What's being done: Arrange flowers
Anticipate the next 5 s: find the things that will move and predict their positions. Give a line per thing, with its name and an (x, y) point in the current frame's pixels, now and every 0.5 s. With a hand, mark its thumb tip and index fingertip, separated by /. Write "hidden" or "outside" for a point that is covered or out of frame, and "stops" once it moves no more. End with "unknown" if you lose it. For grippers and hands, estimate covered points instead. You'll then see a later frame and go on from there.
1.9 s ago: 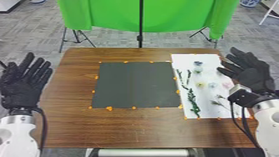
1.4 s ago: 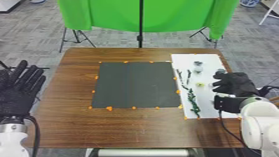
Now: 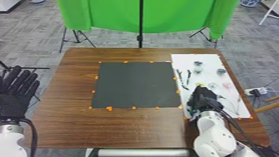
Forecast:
green leafy sprig: (194, 104) (170, 103) (143, 101) (118, 98) (115, 96) (113, 96) (113, 96) stops
left robot hand: (0, 77)/(18, 67) (6, 77)/(24, 67) (12, 76)/(32, 67) (18, 75)/(39, 67) (20, 75)/(40, 66) (19, 76)/(39, 68) (13, 79)/(35, 70) (15, 79)/(37, 70) (14, 80)/(35, 71) (10, 82)/(30, 73) (10, 82)/(30, 73)
right robot hand: (191, 104)/(195, 95) (168, 102)/(172, 94) (142, 99)/(145, 91) (117, 97)/(121, 89) (116, 96)/(119, 88) (117, 96)/(118, 89) (120, 99)/(121, 93) (115, 102)/(119, 94) (159, 93)/(165, 85) (223, 80)/(231, 74) (233, 94)/(243, 90)

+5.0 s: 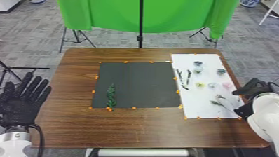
thin branched stem with buds: (227, 104) (226, 103) (217, 94) (182, 85) (143, 91) (134, 92) (135, 95) stops
left robot hand: (10, 82)/(30, 73) (10, 83)/(31, 74) (10, 85)/(30, 76) (13, 85)/(33, 76) (20, 83)/(39, 74) (22, 79)/(41, 71) (20, 79)/(40, 71) (17, 82)/(36, 74) (18, 84)/(37, 75) (21, 84)/(41, 76) (23, 84)/(42, 76)
right robot hand: (233, 93)/(243, 89) (230, 102)/(236, 97) (220, 96)/(224, 94) (185, 88)/(189, 85) (147, 93)/(150, 89) (136, 95)/(139, 90) (133, 95)/(138, 89) (159, 76)/(167, 70) (173, 73)/(180, 67) (180, 79)/(185, 73) (181, 79)/(183, 73)

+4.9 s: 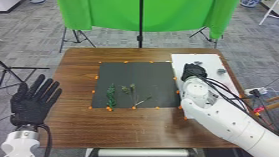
dark forked twig: (184, 80) (178, 77) (160, 94) (155, 95) (152, 95) stops
yellow flower: hidden hidden (200, 85) (200, 85) (200, 85) (200, 85) (190, 83) (166, 80) (121, 84) hidden (101, 103)
left robot hand: (23, 84)/(42, 76) (24, 85)/(43, 77) (25, 84)/(44, 76) (24, 85)/(43, 78) (23, 86)/(42, 79) (23, 87)/(41, 79) (23, 87)/(42, 80) (25, 88)/(43, 80) (30, 87)/(48, 79) (34, 84)/(52, 77) (35, 84)/(53, 77)
right robot hand: (182, 79)/(184, 74) (174, 77)/(178, 72) (157, 92)/(161, 87) (156, 94)/(161, 87) (168, 87)/(174, 79) (193, 78)/(197, 71) (192, 83)/(195, 77) (167, 81)/(168, 76) (121, 84)/(120, 78) (99, 91)/(95, 83) (100, 94)/(96, 86)

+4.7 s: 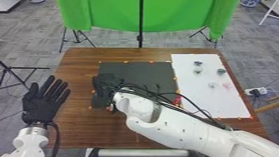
bluish white flower: (212, 85) (212, 85) (212, 85) (212, 85) (212, 85) (212, 85) (212, 85) (212, 85) hidden (213, 85) (196, 82)
left robot hand: (35, 84)/(52, 76) (35, 84)/(53, 77) (32, 86)/(49, 79) (32, 86)/(49, 79) (34, 86)/(52, 79) (36, 86)/(53, 79) (36, 85)/(53, 79) (35, 86)/(52, 79) (29, 88)/(47, 81) stops
right robot hand: (99, 94)/(95, 86) (101, 94)/(98, 86) (122, 83)/(121, 75) (115, 92)/(112, 92) (101, 104)/(94, 109) (100, 104)/(92, 108) (101, 103)/(93, 106) (116, 96)/(109, 98) (186, 68)/(188, 59) (212, 82)/(214, 75) (196, 83)/(197, 78)

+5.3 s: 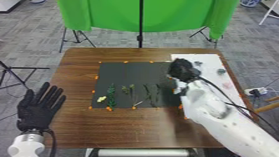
bluish white flower: (170, 77) (144, 78) (118, 79) (113, 80) stops
pink flower: (227, 85) (227, 85) (227, 85) (227, 85) hidden hidden (227, 85) hidden (143, 68) hidden (127, 84)
left robot hand: (30, 90)/(47, 83) (36, 87)/(53, 81) (43, 84)/(59, 78) (45, 84)/(61, 77) (41, 87)/(58, 80) (39, 88)/(55, 81) (37, 88)/(54, 82) (39, 89)/(55, 82) (42, 89)/(58, 82) stops
right robot hand: (170, 76)/(170, 72) (144, 77)/(143, 73) (118, 78)/(116, 73) (112, 78)/(109, 72) (158, 63)/(161, 54) (208, 74)/(211, 67) (218, 83)/(219, 78) (183, 73)/(184, 69) (141, 72)/(139, 67) (130, 81)/(127, 76) (128, 82)/(125, 74)

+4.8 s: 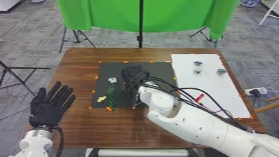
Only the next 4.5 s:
light blue flower with green base: (198, 70) (198, 70) (198, 70) (198, 70) hidden (158, 71) (144, 86) (139, 91) stops
right robot hand: (128, 83)/(123, 76) (129, 80)/(126, 70) (167, 70)/(169, 61) (198, 71)/(201, 65) (189, 73)/(191, 68) (164, 71)/(164, 66) (144, 85)/(142, 80) (140, 90)/(137, 84) (139, 89)/(137, 82) (152, 79)/(153, 71)

